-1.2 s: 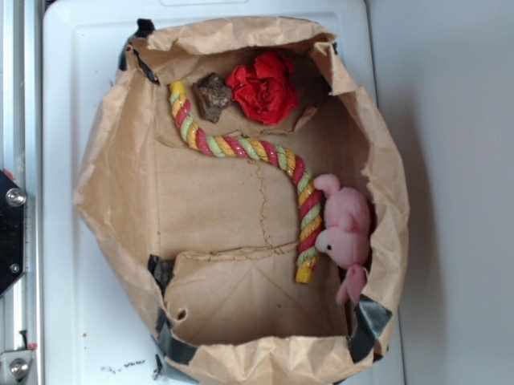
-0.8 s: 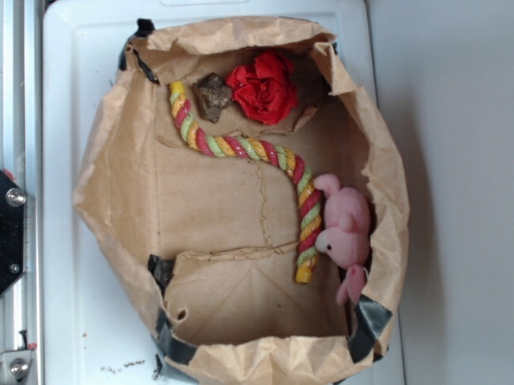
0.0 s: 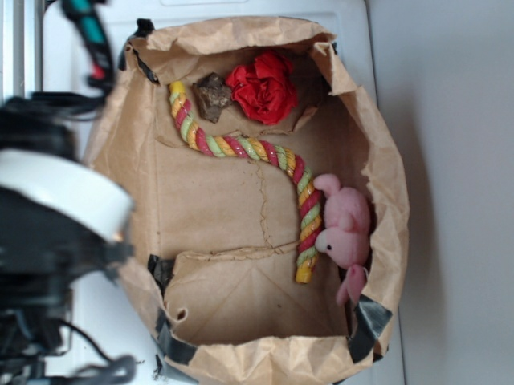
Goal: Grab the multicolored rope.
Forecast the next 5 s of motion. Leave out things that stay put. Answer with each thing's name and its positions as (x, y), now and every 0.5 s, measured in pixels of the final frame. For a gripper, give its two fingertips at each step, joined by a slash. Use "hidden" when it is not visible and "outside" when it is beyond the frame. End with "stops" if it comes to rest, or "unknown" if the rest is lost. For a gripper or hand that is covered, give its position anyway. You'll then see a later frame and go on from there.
black robot gripper: (20, 329)/(68, 217) (138, 303)/(193, 182) (165, 276)/(232, 158) (164, 251)/(239, 136) (172, 228)/(254, 113) (179, 219)/(262, 106) (188, 217)/(261, 109) (194, 219)/(258, 117) (189, 241)/(243, 143) (217, 251)/(271, 158) (245, 261)/(299, 172)

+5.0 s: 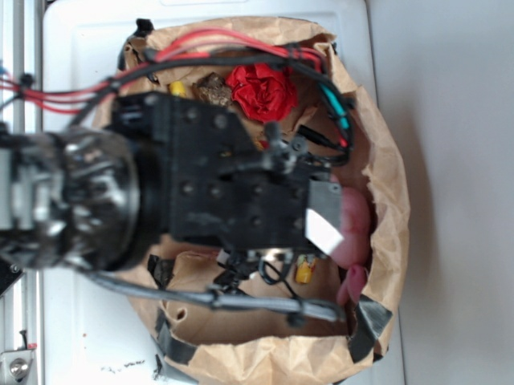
multicolored twisted rope: (268, 156) (268, 156) (268, 156) (268, 156) (268, 156) (268, 156) (268, 156) (268, 156) (271, 150) (262, 158) (245, 176)
black robot gripper: (245, 261)/(299, 172) (247, 248)/(303, 162) (250, 235)/(307, 152) (251, 215)/(309, 135) (251, 191)/(309, 114) (259, 195)/(313, 121) (261, 197)/(312, 126) (263, 199)/(312, 131) (274, 176)/(300, 137) (264, 172)/(280, 148) (239, 184)/(256, 160)

